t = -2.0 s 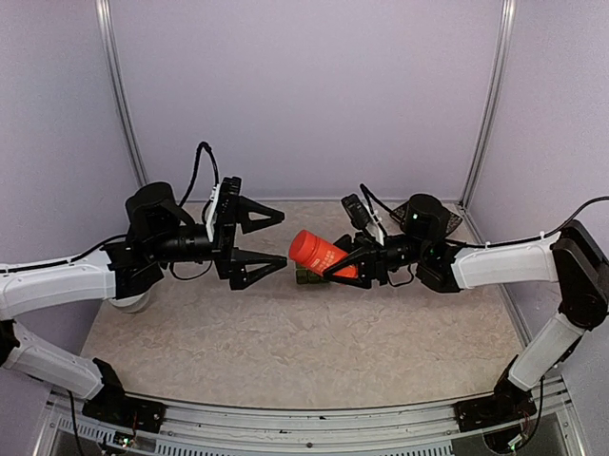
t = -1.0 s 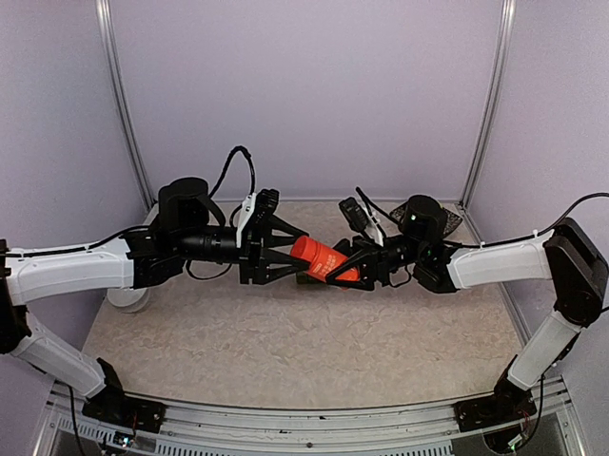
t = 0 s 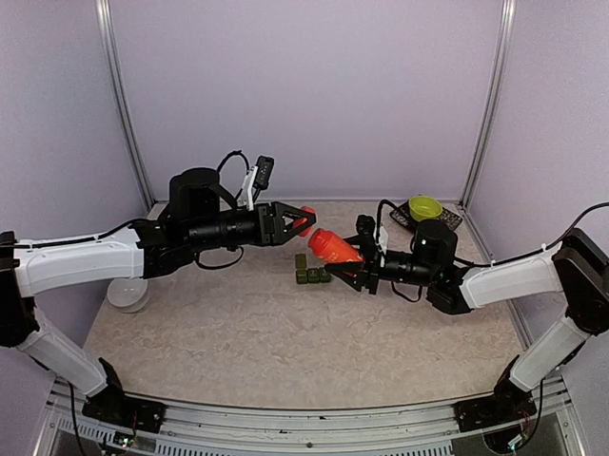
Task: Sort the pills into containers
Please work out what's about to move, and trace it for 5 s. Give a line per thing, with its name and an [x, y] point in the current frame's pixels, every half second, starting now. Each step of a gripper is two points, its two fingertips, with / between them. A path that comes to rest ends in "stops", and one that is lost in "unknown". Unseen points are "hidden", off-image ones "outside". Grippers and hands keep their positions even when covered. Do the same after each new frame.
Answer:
orange pill bottle: [336, 251] [350, 245] [364, 239] [365, 242] [366, 243] [366, 244] [365, 246] stops
orange bottle cap: [304, 221] [267, 225] hidden hidden hidden [239, 271] hidden hidden hidden [239, 271] [239, 271]
robot's left gripper: [301, 219]/[313, 218] [252, 232]/[271, 232] [233, 265]/[252, 265] [229, 269]/[252, 270] [242, 244]/[272, 245] [258, 253]/[288, 257] [266, 263]/[295, 269] [277, 271]/[304, 278] [288, 280]/[315, 288] [286, 261]/[307, 261] [292, 265]/[306, 262]
robot's right gripper: [326, 266]/[333, 246] [340, 259]/[347, 239] [352, 255]/[360, 234] [353, 258]/[360, 237] [353, 259]/[359, 239] [354, 261]/[360, 240] [354, 262]/[359, 242] stops

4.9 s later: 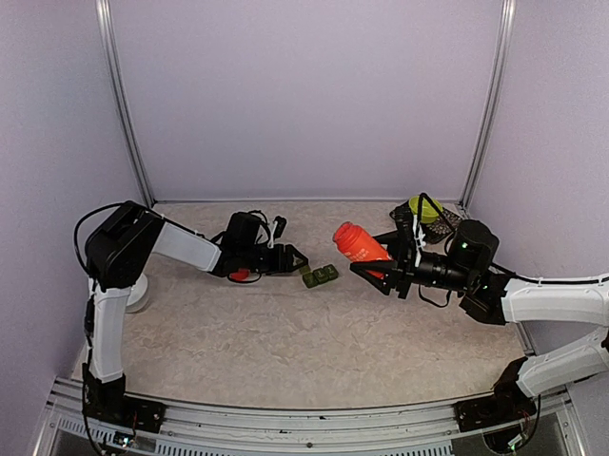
orange pill bottle: [363, 248] [360, 250] [358, 251] [354, 253] [352, 256] stops
green pill organizer: [319, 274] [319, 274] [311, 272] [308, 275] [296, 293] [290, 301] stops
robot's left gripper: [292, 264]/[306, 262] [298, 264]/[303, 262] [294, 268]/[295, 268] [296, 265]/[297, 265] [276, 289]/[280, 288] [272, 287]/[279, 283] [286, 254]/[311, 253] [283, 278]/[312, 287] [276, 278]/[305, 287] [277, 279]/[305, 289] [279, 282]/[307, 292]
robot's right gripper: [352, 265]/[357, 245] [349, 267]/[355, 246] [347, 267]/[352, 247] [344, 268]/[350, 249] [342, 272]/[347, 253] stops

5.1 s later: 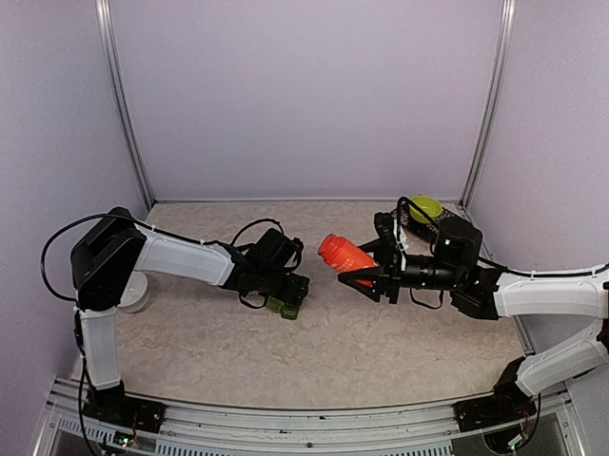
orange pill bottle: [349, 258] [349, 259] [349, 259] [348, 260] [347, 262] [345, 264] [342, 268] [341, 271] [341, 272] [340, 275] [340, 278]
green pill organizer: [290, 302] [289, 303] [288, 303] [286, 303] [279, 308] stops
robot's left gripper: [278, 282]/[306, 293] [273, 277]/[301, 286] [273, 278]/[301, 288] [266, 279]/[295, 289] [256, 277]/[285, 284] [247, 279]/[276, 284] [252, 286]/[276, 288] [267, 287]/[284, 289] [266, 293]/[280, 295] stops
robot's right gripper: [340, 276]/[344, 256] [339, 276]/[344, 256] [339, 277]/[344, 257] [339, 277]/[343, 257] [337, 279]/[341, 260] [336, 281]/[339, 261] [334, 287]/[337, 267] [333, 290]/[336, 270] [332, 291]/[335, 271] [332, 292]/[335, 272] [332, 296]/[335, 276]

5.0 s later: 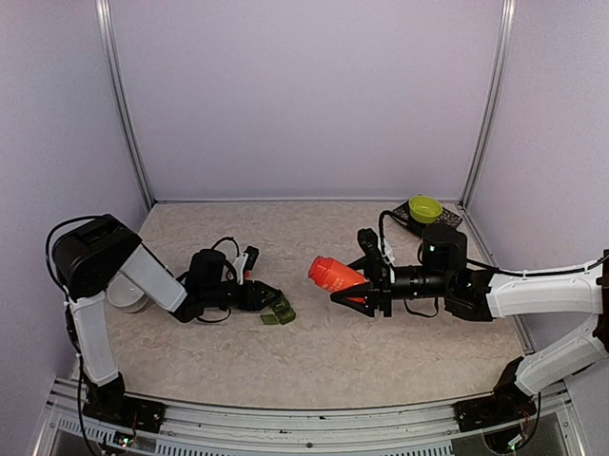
orange pill bottle: [340, 278] [340, 278] [334, 290] [322, 301] [312, 302] [306, 305] [305, 308] [302, 311] stops
robot's right gripper: [332, 296]/[335, 276] [331, 296]/[334, 277] [325, 307]/[330, 289] [314, 315]/[319, 299] [306, 317]/[312, 302] [303, 321]/[310, 307] [300, 321]/[307, 307] [300, 326]/[309, 312] stops

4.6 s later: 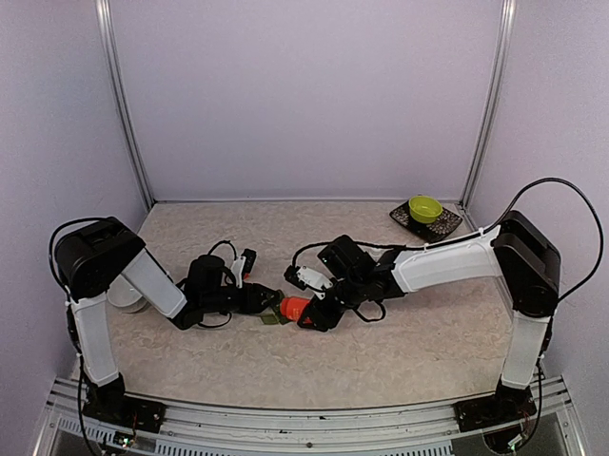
orange pill bottle: [300, 310] [301, 311] [299, 309] [298, 306] [299, 307] [298, 307] [298, 309] [302, 308] [309, 304] [331, 276] [350, 252]
robot's right gripper: [300, 324]/[311, 310] [303, 324]/[313, 310] [301, 324]/[312, 309] [301, 322]/[312, 308] [302, 321]/[313, 307] [301, 322]/[312, 307] [300, 323]/[310, 308] [301, 321]/[311, 306] [303, 322]/[311, 305] [319, 291]/[328, 271] [337, 264]/[347, 241]

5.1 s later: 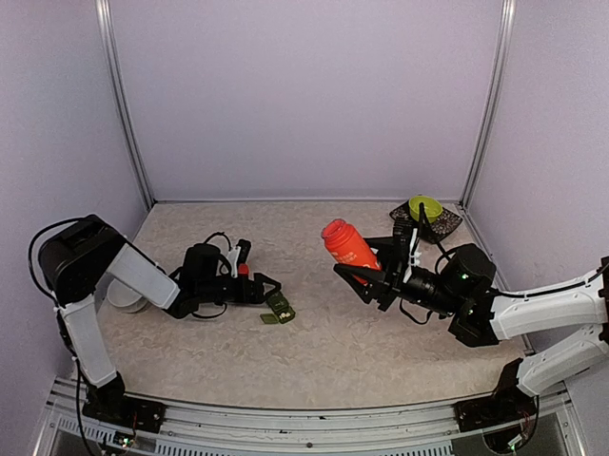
robot's left gripper: [257, 285]/[279, 286] [243, 256]/[270, 254] [196, 261]/[228, 253] [174, 281]/[206, 270] [177, 284]/[211, 274] [213, 255]/[247, 249] [218, 262]/[251, 261] [222, 267]/[250, 267] [228, 269]/[250, 269] [231, 269]/[249, 269] [237, 265]/[255, 266]

